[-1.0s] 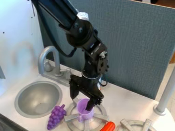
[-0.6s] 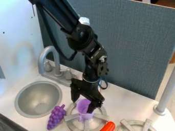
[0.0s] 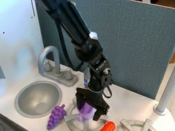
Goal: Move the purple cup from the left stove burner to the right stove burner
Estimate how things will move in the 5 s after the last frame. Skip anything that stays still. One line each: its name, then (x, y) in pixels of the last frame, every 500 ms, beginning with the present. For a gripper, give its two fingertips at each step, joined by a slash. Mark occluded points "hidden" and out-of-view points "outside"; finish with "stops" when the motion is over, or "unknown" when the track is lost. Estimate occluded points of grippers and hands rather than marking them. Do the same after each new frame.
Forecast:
purple cup: (85, 110) (85, 110) (83, 109) (85, 108) (102, 113) (125, 122) (137, 129) (141, 130) (141, 130) (142, 130) (143, 130)
black robot gripper: (80, 109)/(95, 120) (82, 111)/(96, 121) (84, 112)/(91, 117) (88, 113)/(92, 117) (104, 119)/(108, 123) (126, 127)/(129, 130) outside outside outside outside (122, 111)/(138, 128)

